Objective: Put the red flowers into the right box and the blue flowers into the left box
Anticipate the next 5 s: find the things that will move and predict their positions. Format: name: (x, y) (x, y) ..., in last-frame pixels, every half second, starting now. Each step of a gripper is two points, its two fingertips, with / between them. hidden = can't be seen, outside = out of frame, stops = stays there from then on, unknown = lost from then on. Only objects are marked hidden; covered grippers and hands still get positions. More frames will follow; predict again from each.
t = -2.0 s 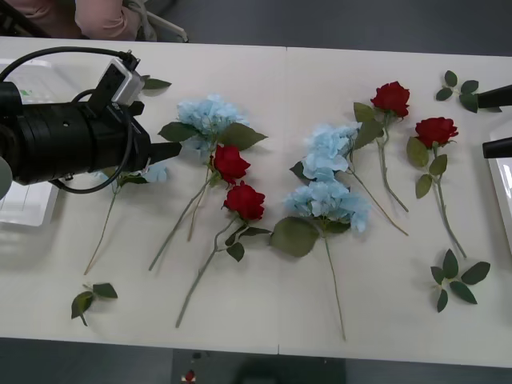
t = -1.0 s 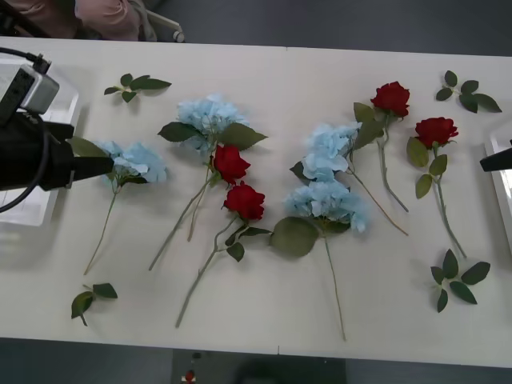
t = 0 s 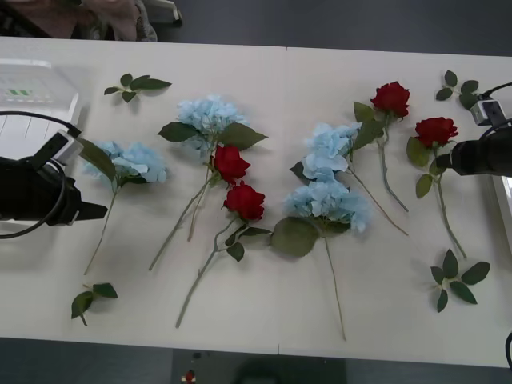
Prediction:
blue hydrangea: (118, 182) (118, 182) (118, 182) (119, 183) (121, 185) (125, 187) (114, 156) (38, 100) hidden (3, 146) (3, 146)
red rose: (436, 170) (432, 170) (430, 171) (437, 172) (443, 169) (448, 165) (435, 172) (425, 178) (426, 178) (427, 178) (438, 180)
left gripper: (106, 212)/(78, 192) (126, 209)/(94, 191) (142, 209)/(107, 192) (147, 215)/(111, 196) (142, 217)/(114, 200) (130, 210)/(119, 203) (112, 179)/(107, 175) outside outside outside outside
right gripper: (437, 162)/(458, 154) (428, 168)/(450, 159) (420, 173)/(442, 165) (428, 173)/(440, 169) (438, 169)/(442, 167) (448, 160)/(453, 158) (450, 152)/(463, 147) (434, 151)/(456, 145) (416, 164)/(441, 159) (419, 169)/(440, 165) (432, 170)/(438, 168)

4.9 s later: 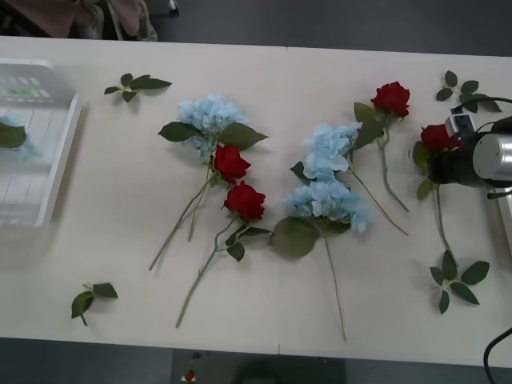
green leaf sprig: (458, 282) (458, 282) (466, 292) stops
left gripper: outside (21, 128)/(2, 122) (65, 142)/(38, 133) (107, 140)/(83, 132) (147, 139)/(125, 132) (180, 141)/(157, 133) (213, 144)/(189, 134) (217, 148)/(193, 138) (220, 152)/(196, 141) (224, 156)/(200, 144) (219, 154)/(205, 147)
right gripper: (431, 170)/(437, 167) (436, 172)/(441, 170) outside outside outside outside (510, 129)/(510, 129) (466, 130)/(475, 130) (423, 131)/(438, 131) (379, 132)/(402, 132) (382, 135)/(395, 135)

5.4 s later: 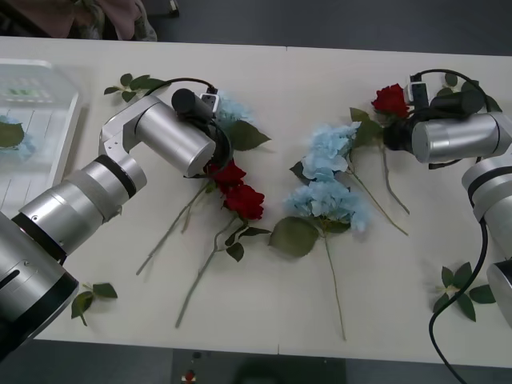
blue hydrangea: (217, 143) (192, 119) (158, 82) (141, 70) (141, 72) (99, 57) (86, 50) (119, 67) (150, 102) (169, 137) (177, 151)
red rose: (385, 133) (393, 135) (414, 115) (496, 90) hidden hidden hidden hidden hidden hidden hidden
leafless red rose: (201, 200) (177, 190) (134, 176) (106, 173) (131, 176) (70, 160) (45, 151) (81, 166) (116, 205) (128, 249) (137, 271)
left gripper: (214, 152)/(210, 149) (190, 131)/(185, 128) (154, 99)/(149, 96) (134, 90)/(130, 86) (133, 90)/(128, 86) (93, 65)/(87, 61) (79, 55)/(74, 52) (112, 79)/(106, 76) (144, 107)/(133, 103) (162, 111)/(138, 105) (176, 137)/(147, 128)
right gripper: (385, 138)/(390, 137) (389, 137)/(394, 136) (408, 114)/(413, 113) (495, 85)/(500, 84) outside outside outside outside (448, 140)/(478, 137) (389, 161)/(416, 161) (361, 177)/(386, 177)

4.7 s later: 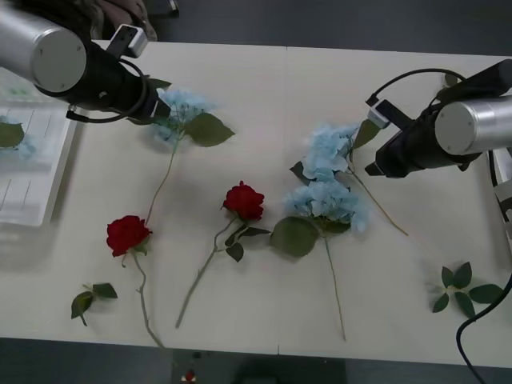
blue hydrangea: (176, 150) (178, 151) (178, 151) (178, 151) (178, 151) (180, 151) (177, 130) (109, 80) (13, 85) (15, 134) (34, 149)
leafless red rose: (134, 266) (139, 275) (139, 276) (139, 276) (139, 276) (137, 279) stops
blue hydrangea: (344, 164) (344, 164) (344, 164) (346, 161) (348, 160) (354, 118) (353, 56) (351, 39) (296, 34) (255, 31) (258, 29)
left gripper: (169, 113)/(140, 106) (181, 154)/(152, 143) (193, 159)/(161, 148) (195, 158)/(165, 147) (184, 156)/(174, 150) (182, 156)/(177, 153) (175, 149)/(170, 145) (104, 102)/(99, 98) (3, 79)/(0, 75) outside outside
right gripper: (366, 170)/(391, 170) (358, 182)/(382, 182) (355, 189)/(379, 188) (364, 186)/(373, 186) (365, 185)/(370, 185) (372, 145)/(377, 148) (361, 102)/(364, 105) (346, 82)/(349, 86) (287, 70)/(289, 73) (246, 58)/(248, 61) (250, 54)/(251, 58)

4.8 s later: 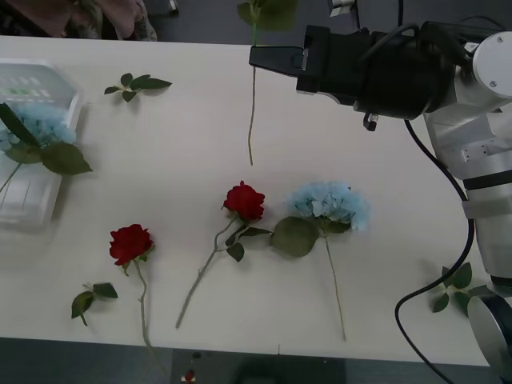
blue hydrangea: (258, 29) (258, 29) (258, 29) (258, 29) (258, 29) (258, 29) (255, 31) (228, 35) (126, 52) (28, 72) hidden
left gripper: outside outside (72, 107)/(42, 104) (166, 139)/(133, 131) (239, 157)/(206, 138) (287, 140)/(254, 122) (272, 130)/(257, 121) (231, 124)/(227, 121) (117, 139)/(113, 136) (19, 159)/(15, 157) outside
right gripper: (250, 54)/(251, 58) (250, 54)/(251, 58) (250, 54)/(251, 58) (250, 54)/(251, 58) (250, 54)/(251, 58) (250, 54)/(251, 58) (248, 53)/(252, 59) (245, 52)/(254, 61) (267, 59)/(279, 72) (320, 94)/(340, 109) (349, 148)/(382, 164)

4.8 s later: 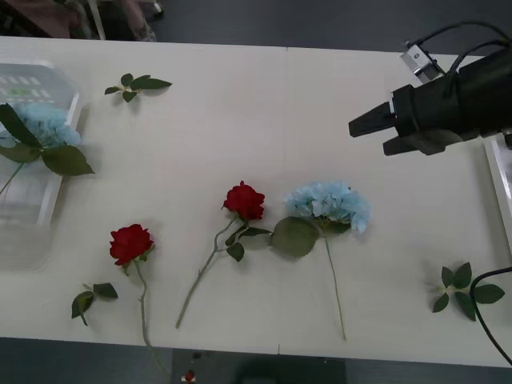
blue hydrangea: (322, 236) (322, 236) (322, 236) (322, 236) (322, 236) (322, 236) (324, 228) (329, 212) (334, 194) (340, 157) (343, 114)
left gripper: outside outside outside outside (65, 168)/(45, 168) (139, 205)/(108, 201) (154, 246)/(123, 241) (159, 267)/(129, 260) (164, 285)/(135, 278) (166, 274)/(138, 268) (166, 269)/(138, 263)
right gripper: (350, 129)/(384, 149) (349, 188)/(379, 194) (338, 230)/(365, 228) (322, 247)/(348, 245) (313, 259)/(340, 255) (315, 265)/(332, 261) (324, 257)/(330, 255) (328, 242)/(334, 240) (332, 225)/(338, 224) (339, 194)/(345, 192) (341, 157)/(346, 158)

